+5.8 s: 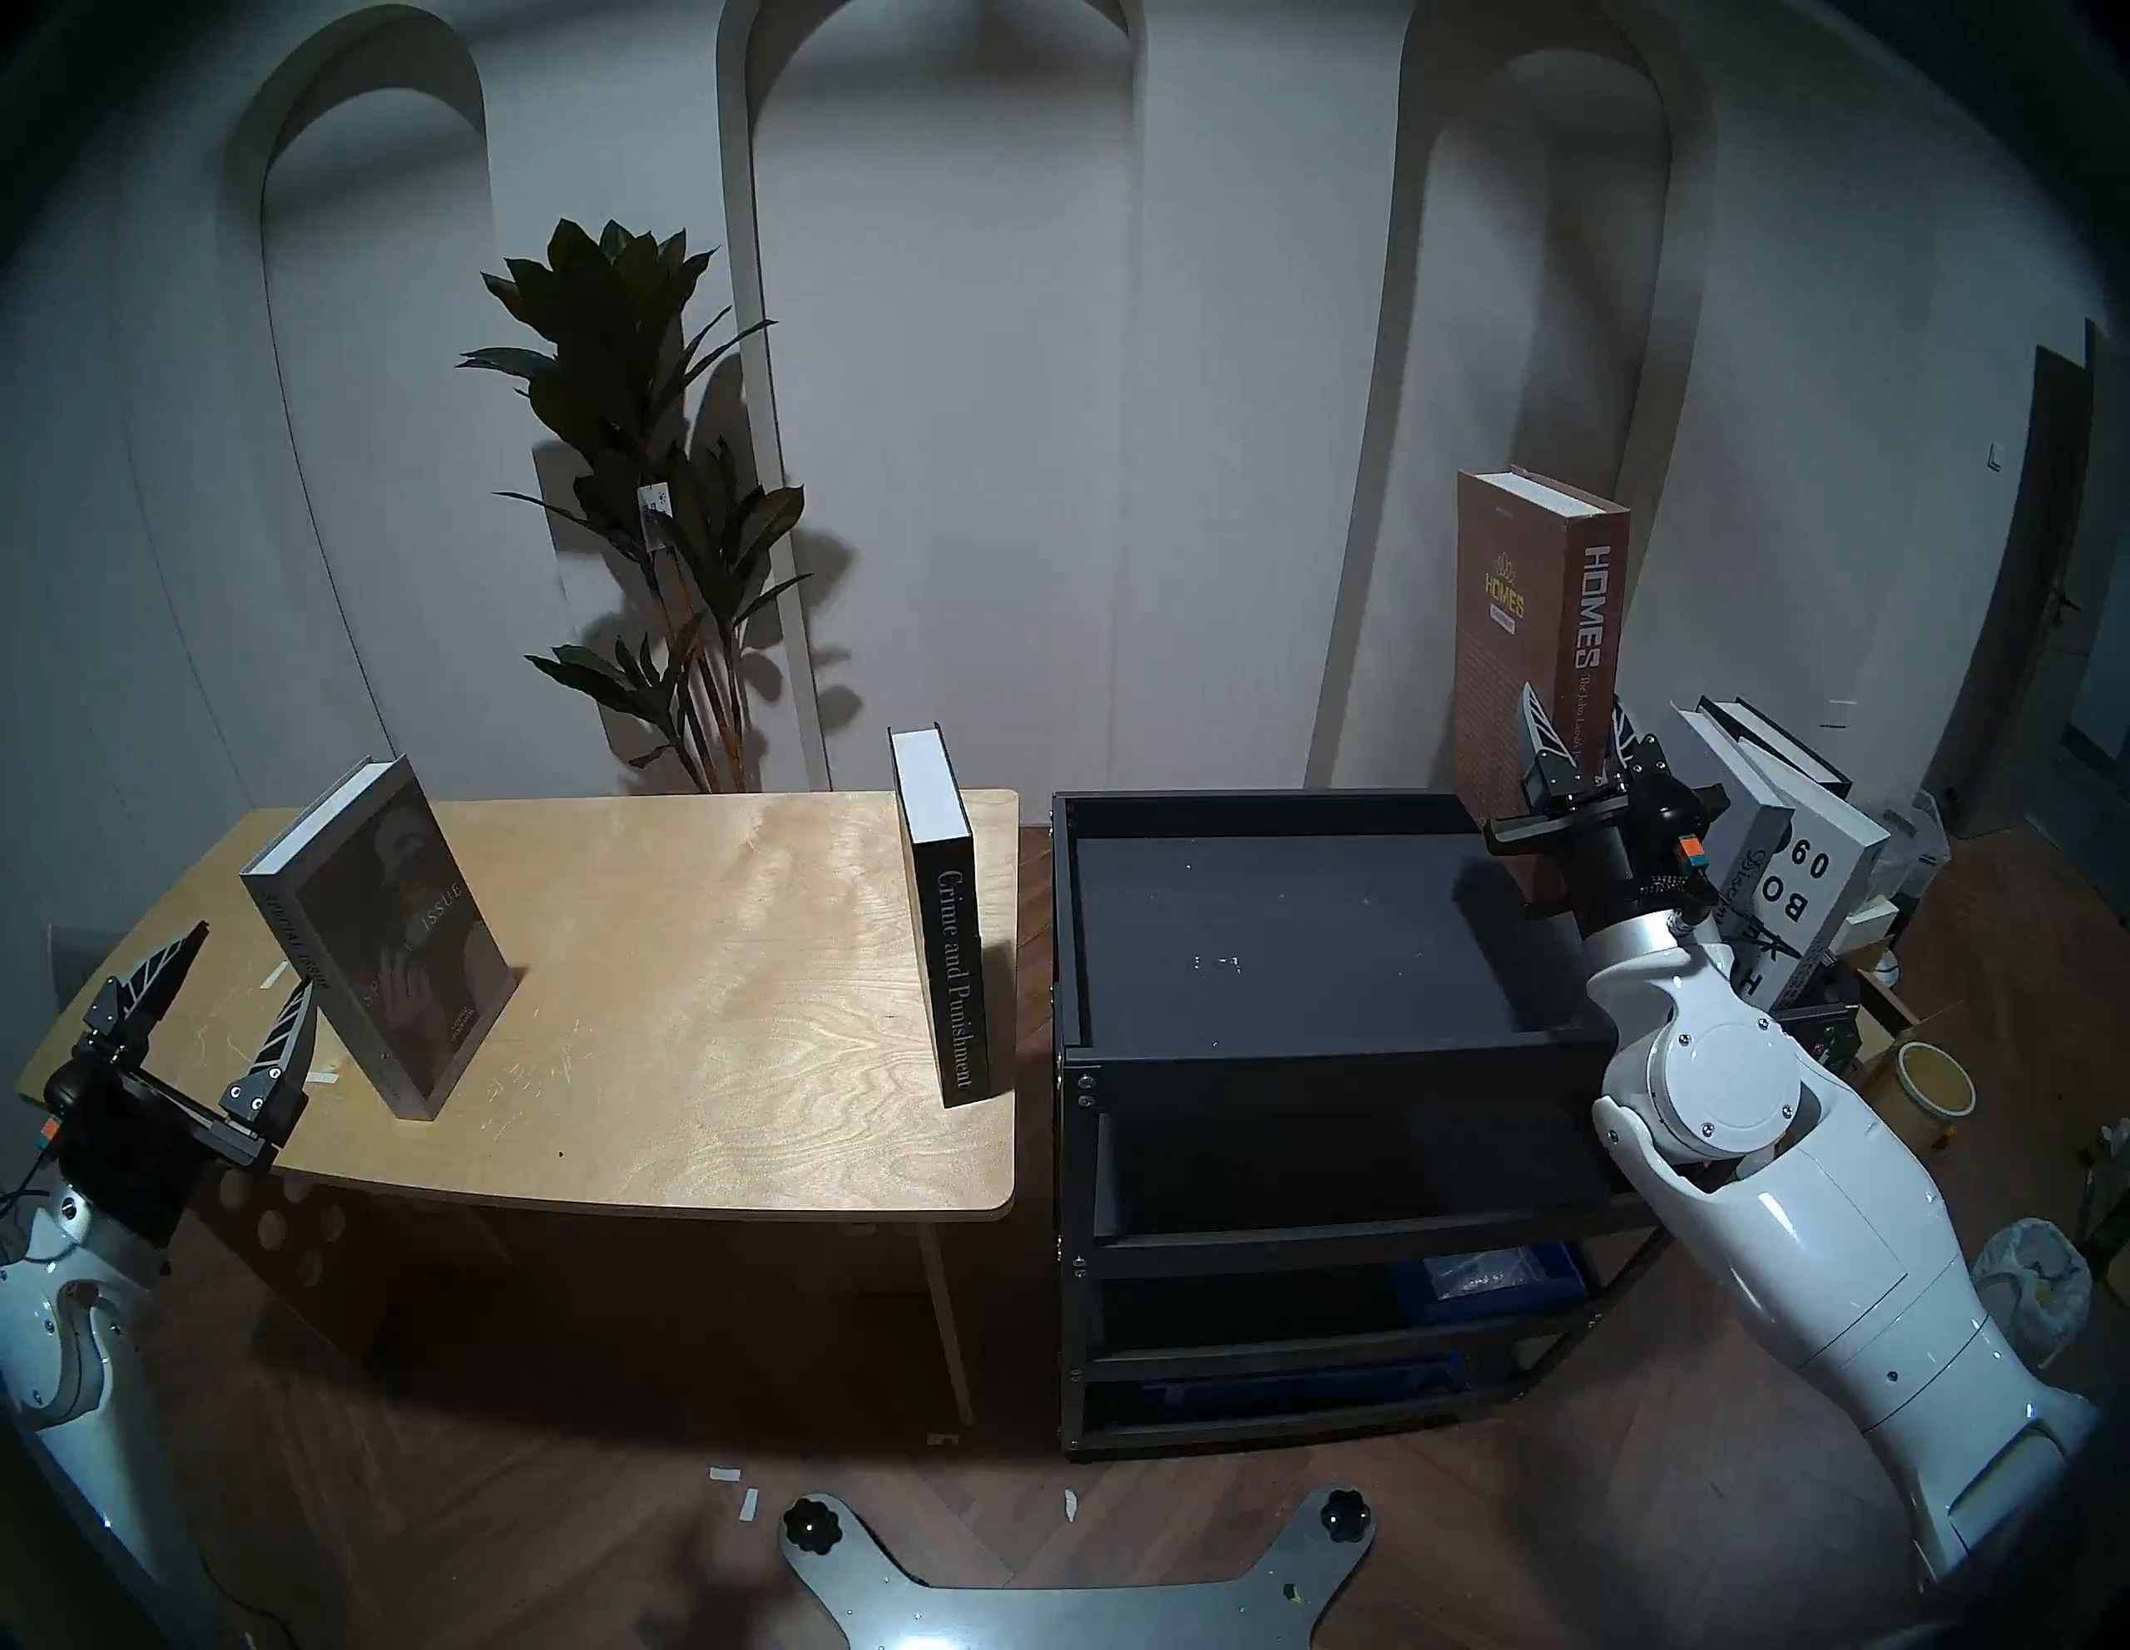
brown HOMES book: (1538, 689) (1551, 744) (1556, 782) (1534, 752) (1567, 808) (1576, 825) (1585, 842) (1594, 858) stops
robot's right gripper: (1560, 677)/(1517, 684) (1588, 735)/(1547, 736) (1571, 793)/(1532, 794) (1559, 747)/(1520, 753) (1588, 804)/(1550, 806) (1555, 863)/(1519, 868) (1590, 860)/(1554, 861) (1608, 878)/(1572, 878) (1655, 858)/(1557, 853) (1733, 800)/(1634, 784) (1795, 732)/(1697, 707)

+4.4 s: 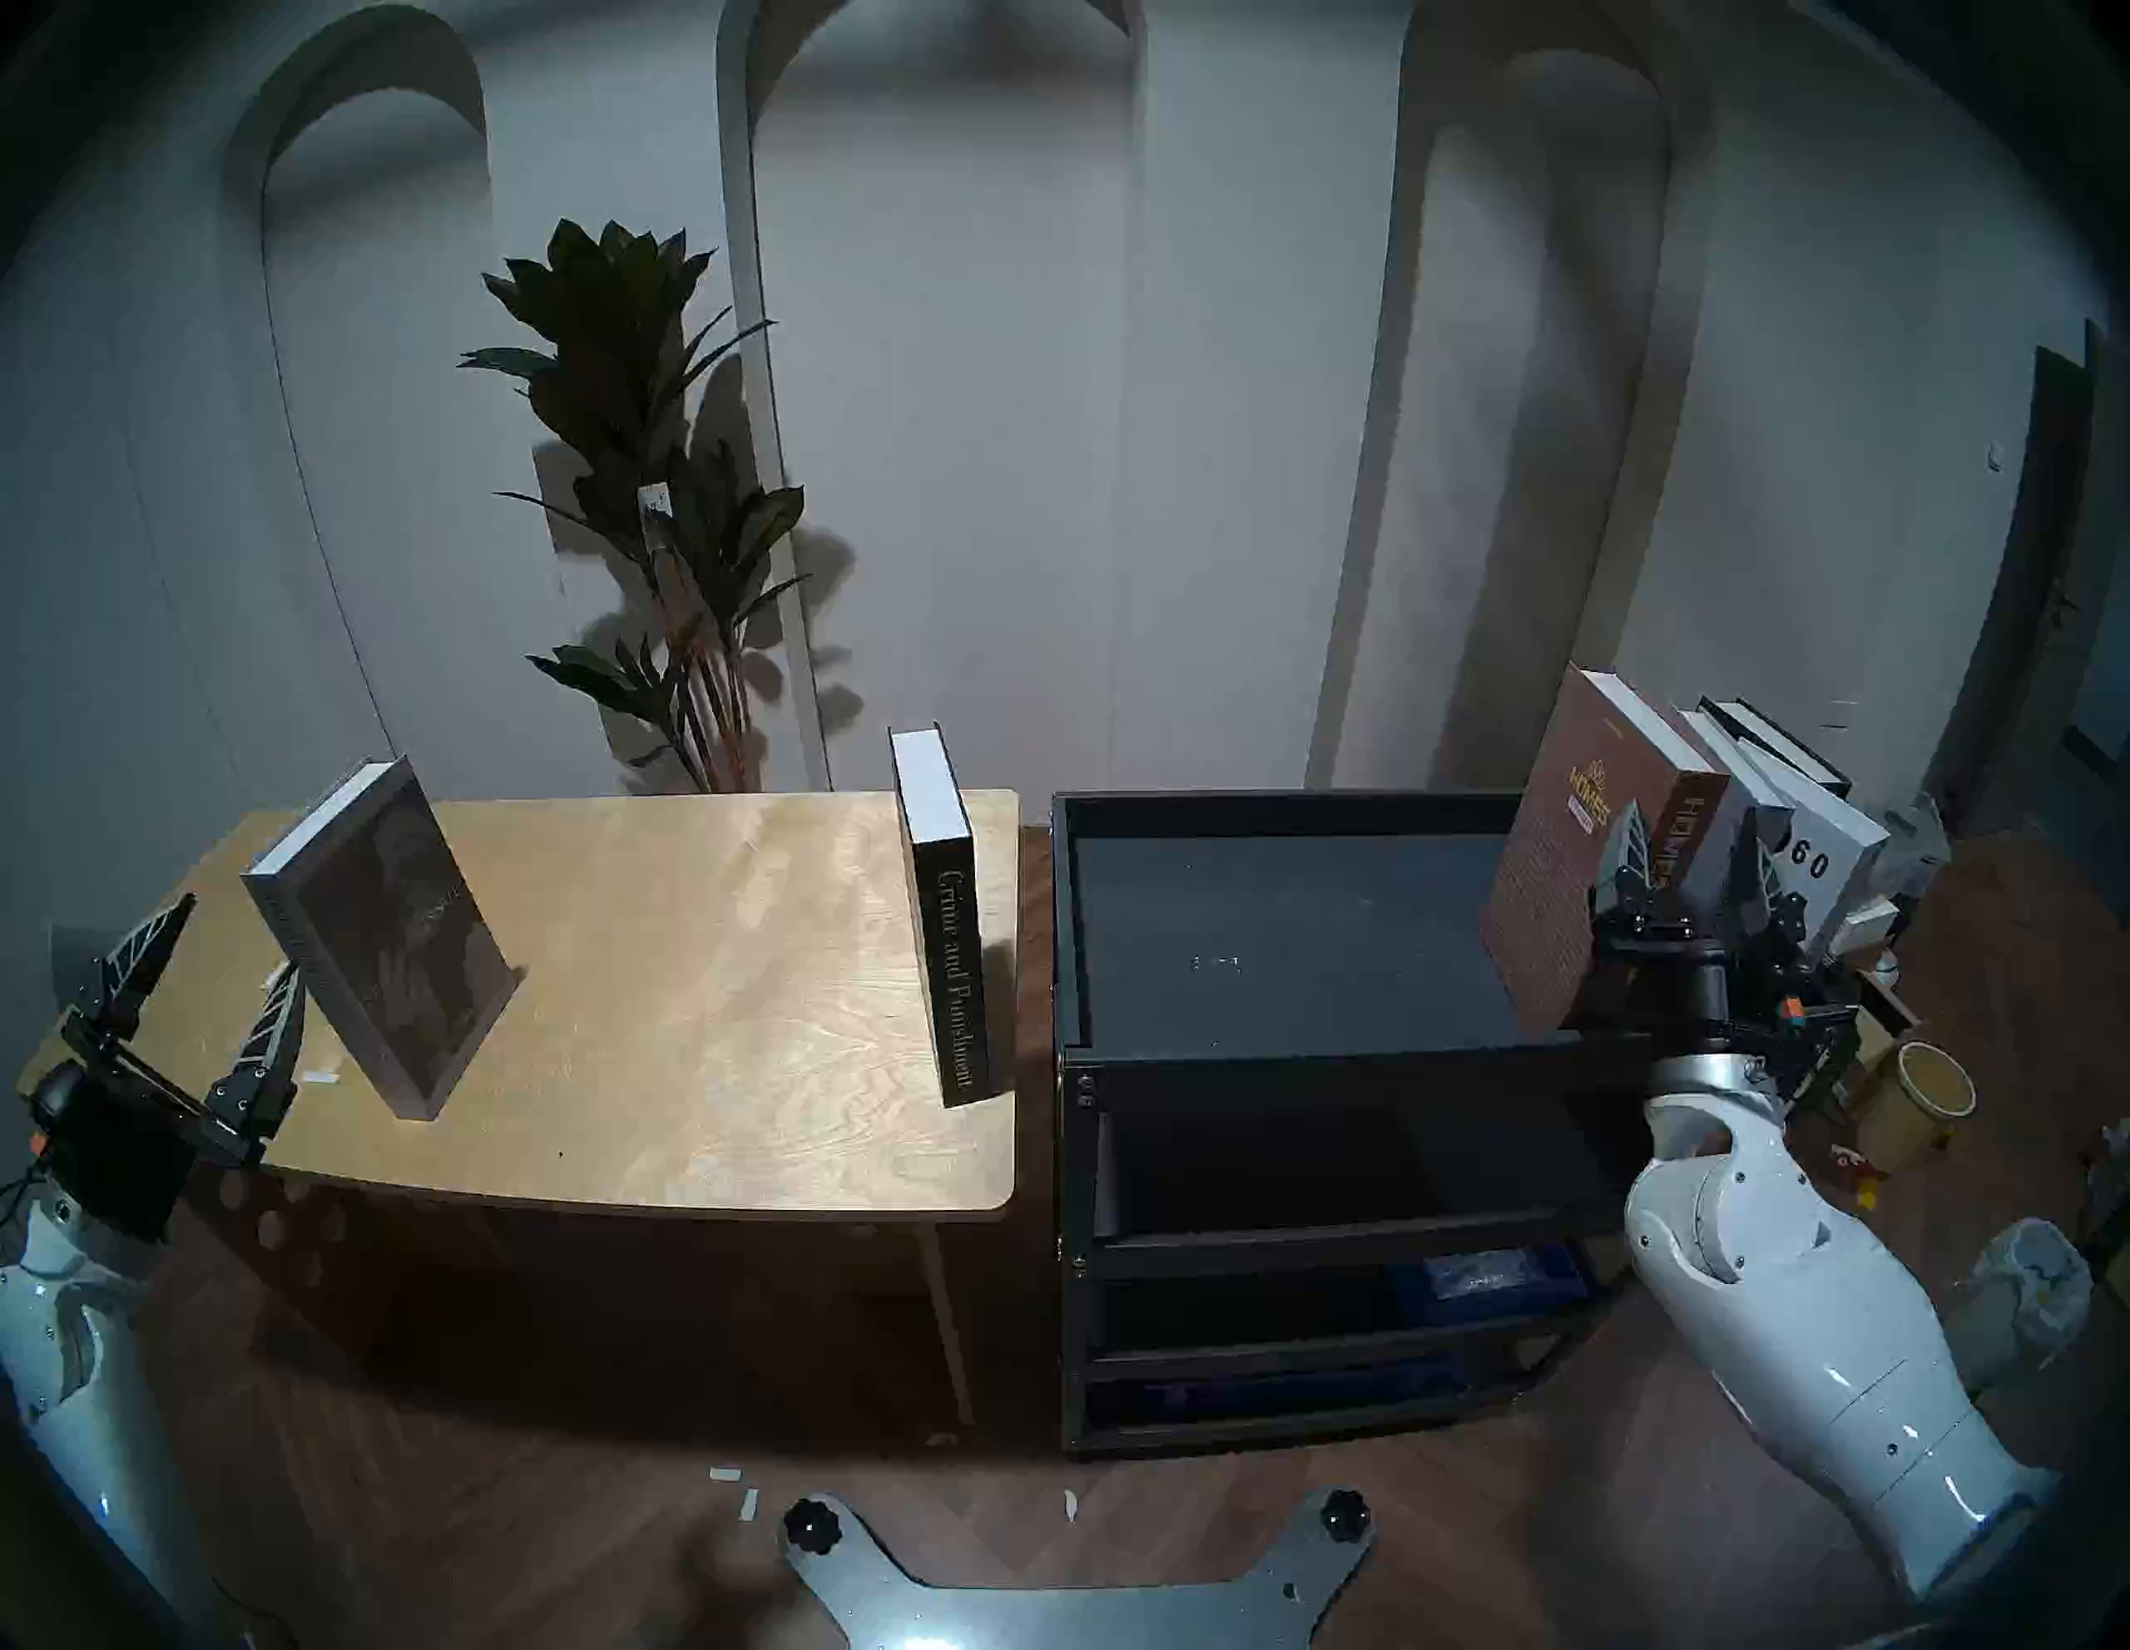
robot's right gripper: (1718, 812)/(1619, 797) (1784, 745)/(1686, 722) (1838, 686)/(1745, 652) (1787, 741)/(1709, 688) (1587, 849)/(1506, 794) (1402, 935)/(1290, 907) (1286, 912)/(1156, 910) (1168, 947)/(1042, 962) (1064, 938)/(941, 958) (1000, 912)/(879, 930) (983, 876)/(862, 882)

